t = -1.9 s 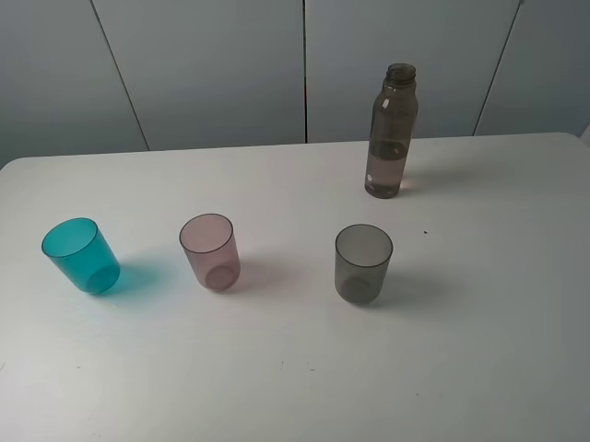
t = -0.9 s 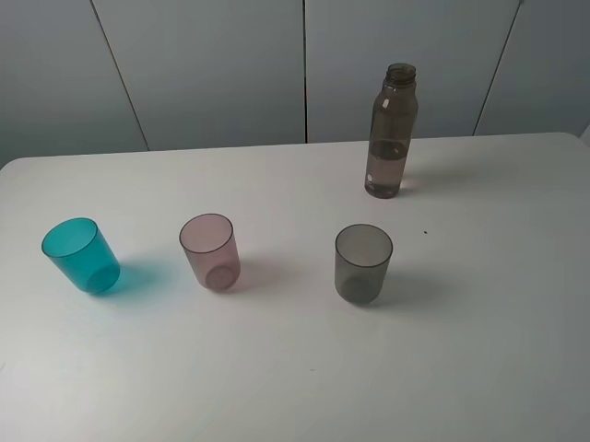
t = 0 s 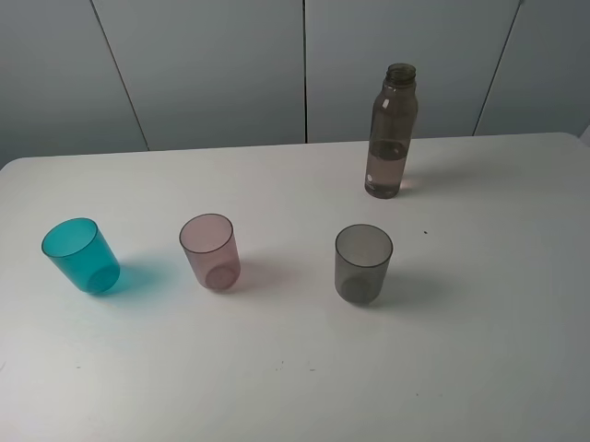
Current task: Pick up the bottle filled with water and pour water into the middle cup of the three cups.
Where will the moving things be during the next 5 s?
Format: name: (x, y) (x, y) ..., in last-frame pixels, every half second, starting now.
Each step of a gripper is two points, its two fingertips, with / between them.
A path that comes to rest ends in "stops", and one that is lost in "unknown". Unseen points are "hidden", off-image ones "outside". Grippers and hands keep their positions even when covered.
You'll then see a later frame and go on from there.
black robot gripper: outside outside (565, 68)/(566, 50) (426, 112)/(427, 102) (402, 160)/(412, 149) (367, 171)/(406, 148) (362, 161)/(405, 142) (359, 150)/(403, 136) (356, 141)/(403, 131) (353, 138)/(403, 129) (352, 135)/(403, 128)

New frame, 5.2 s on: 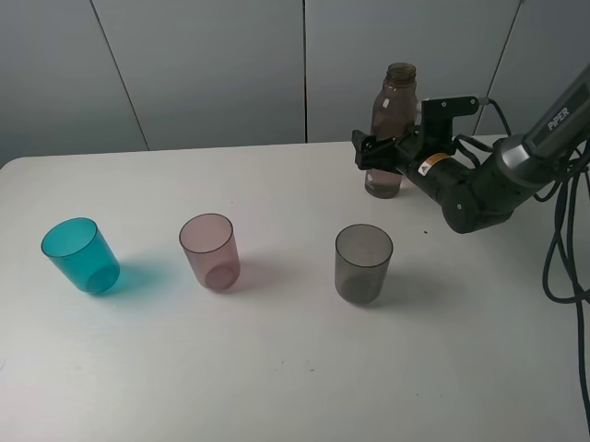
smoky brown translucent bottle: (391, 134) (391, 134) (391, 134) (391, 134) (384, 134) (346, 124) (300, 110) (268, 111) (251, 125) (252, 131) (253, 137)
black robot gripper: (353, 134)/(404, 126) (352, 137)/(404, 129) (351, 138)/(403, 131) (354, 136)/(402, 130) (352, 140)/(394, 132) (318, 137)/(357, 120) (277, 130)/(313, 103) (255, 136)/(281, 98) (250, 152)/(261, 104) (258, 153)/(254, 108) (266, 155)/(247, 112)

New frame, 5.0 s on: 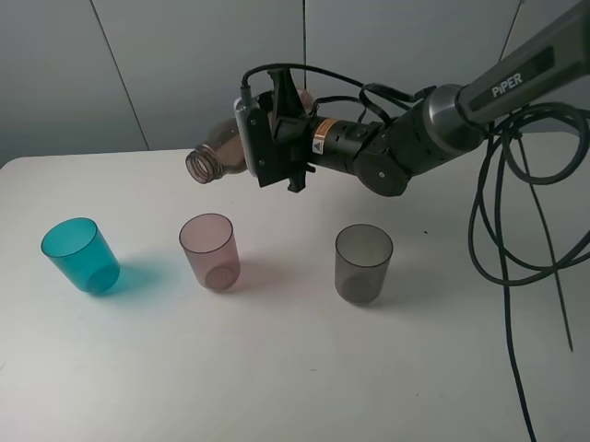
smoky brown translucent bottle: (253, 137) (253, 137) (254, 137) (254, 136) (253, 135) (253, 135) (250, 134) (242, 137) (240, 137) (239, 147) (262, 109)
black robot gripper: (265, 155)/(247, 111) (269, 153)/(244, 113) (271, 151)/(242, 113) (272, 148)/(238, 113) (271, 145)/(234, 111) (269, 142)/(228, 108) (263, 140)/(218, 110) (256, 136)/(207, 116) (254, 135)/(206, 116) (239, 167)/(223, 111) (238, 138)/(267, 101)

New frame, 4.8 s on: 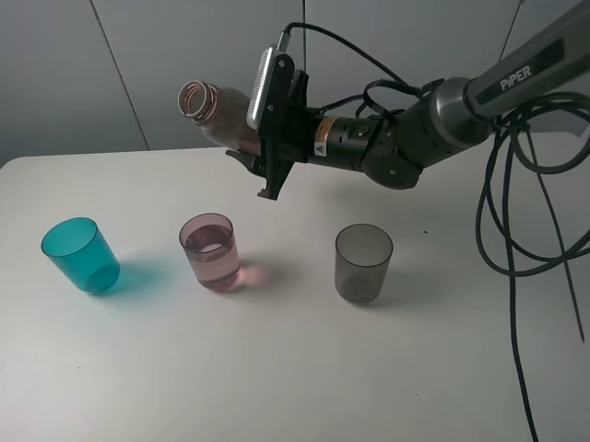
smoky brown translucent bottle: (244, 125) (281, 92) (293, 110) (293, 119) (292, 129) (291, 139) stops
black robot gripper: (227, 153)/(250, 110) (251, 122)/(286, 91) (262, 132)/(295, 110) (260, 143)/(296, 118) (258, 153)/(296, 125) (255, 164)/(297, 132) (263, 168)/(304, 135) (274, 171)/(314, 138) (311, 169)/(349, 136) (403, 98)/(420, 78) (495, 90)/(495, 71)

